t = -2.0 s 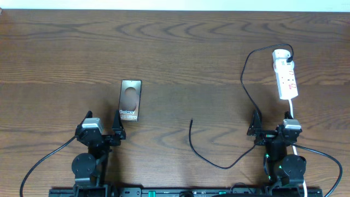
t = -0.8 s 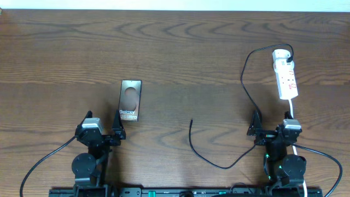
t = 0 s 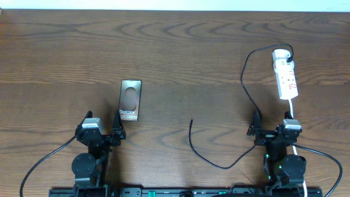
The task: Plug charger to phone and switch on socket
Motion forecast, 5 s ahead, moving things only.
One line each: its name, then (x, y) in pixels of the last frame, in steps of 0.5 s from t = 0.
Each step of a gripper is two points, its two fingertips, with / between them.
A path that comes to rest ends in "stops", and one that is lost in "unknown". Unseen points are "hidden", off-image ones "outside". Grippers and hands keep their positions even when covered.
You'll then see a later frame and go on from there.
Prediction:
robot's left gripper: (94, 113)/(119, 112) (96, 112)/(120, 112) (101, 103)/(125, 104) (107, 84)/(129, 82) (115, 79)/(138, 80) (116, 79)/(139, 81) (114, 76)/(137, 78) (118, 88)/(139, 89) (119, 90)/(140, 91) (118, 92)/(142, 93) (118, 102)/(142, 103)

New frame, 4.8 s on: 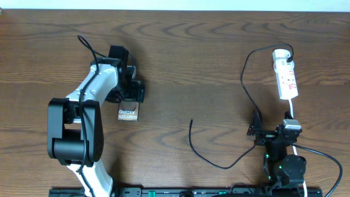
Galaxy S25 Ultra phone: (130, 100) (132, 99) (134, 99) (136, 98) stops
robot's left gripper: (118, 100)/(142, 101) (121, 101)/(145, 103) (127, 98)/(150, 102) (127, 97)/(150, 100) (128, 98)/(152, 101) (128, 98)/(152, 101) (129, 98)/(150, 101) stops

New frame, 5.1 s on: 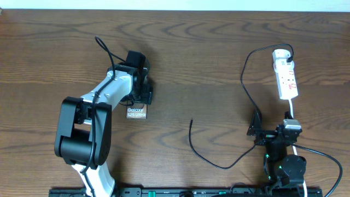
Galaxy S25 Ultra phone: (137, 99) (137, 99) (137, 99) (137, 99) (138, 97) (139, 89) (139, 82) (141, 76) (144, 76) (144, 76) (128, 80)
robot's left gripper: (131, 99)/(149, 101) (131, 99)/(149, 101) (131, 99)/(149, 101) (131, 99)/(149, 101) (131, 97)/(149, 99) (128, 83)/(148, 84) (132, 83)/(147, 73) (140, 84)/(144, 64) (146, 85)/(145, 62) (145, 85)/(145, 62) (119, 87)/(125, 68)

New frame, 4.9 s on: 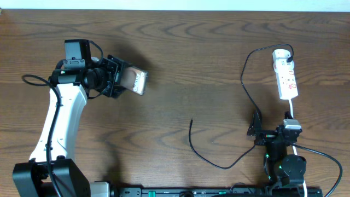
Galaxy S25 Ultra phone: (131, 78) (114, 87) (110, 89) (110, 89) (110, 91) (112, 92) (114, 94) (118, 96) (124, 95) (127, 95) (129, 95)
robot's left gripper: (125, 85)/(130, 65) (102, 95)/(111, 77) (100, 95)/(109, 77) (100, 95)/(109, 77) (104, 99)/(110, 80) (108, 101)/(112, 81) (110, 106)/(112, 85) (116, 106)/(118, 85) (123, 104)/(125, 84) (124, 104)/(126, 84) (128, 104)/(128, 84)
robot's right gripper: (256, 110)/(286, 113) (256, 110)/(286, 113) (251, 110)/(281, 110) (233, 86)/(258, 78) (194, 57)/(195, 53) (153, 73)/(158, 78) (140, 83)/(147, 84) (132, 94)/(138, 91) (128, 99)/(134, 95) (128, 94)/(136, 93) (124, 94)/(134, 95)

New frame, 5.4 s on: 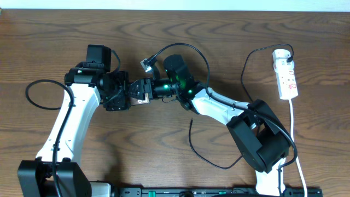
Galaxy S25 Ultra phone: (130, 95) (130, 94) (130, 94) (130, 94) (130, 94) (130, 94) (130, 94) (131, 93) (133, 92) (138, 83) (140, 69)
robot's left gripper: (129, 105)/(128, 84) (129, 105)/(128, 84) (128, 105)/(128, 84) (128, 105)/(128, 84) (128, 105)/(128, 84) (128, 105)/(128, 84) (128, 105)/(128, 84) (128, 107)/(128, 82) (126, 106)/(130, 81) (123, 96)/(128, 69) (116, 89)/(121, 62)
robot's right gripper: (124, 92)/(132, 93) (124, 92)/(132, 93) (124, 95)/(131, 95) (126, 96)/(131, 97) (127, 96)/(130, 97) (129, 96)/(130, 96) (129, 96)/(130, 96) (129, 96)/(129, 96) (131, 94)/(131, 94) (139, 85)/(140, 85) (144, 69)/(145, 69)

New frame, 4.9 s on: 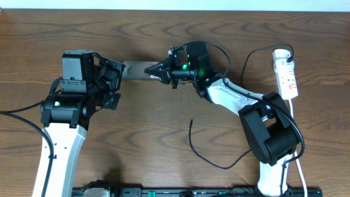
Galaxy S25 Ultra phone: (141, 71) (136, 68) (132, 68) (131, 66) (132, 65) (134, 62) (136, 60) stops
robot's left gripper: (118, 91)/(124, 65) (110, 81)/(114, 58) (113, 83)/(118, 59) (117, 68)/(124, 44) (125, 70)/(130, 52) (123, 64)/(126, 46) (129, 63)/(130, 45) (130, 62)/(130, 46) (130, 60)/(130, 44) (131, 59)/(130, 44) (131, 57)/(131, 48)
robot's right gripper: (146, 71)/(146, 71) (139, 65)/(139, 65) (134, 68)/(134, 69) (131, 66)/(131, 66) (133, 64)/(133, 65) (137, 61)/(137, 62) stops

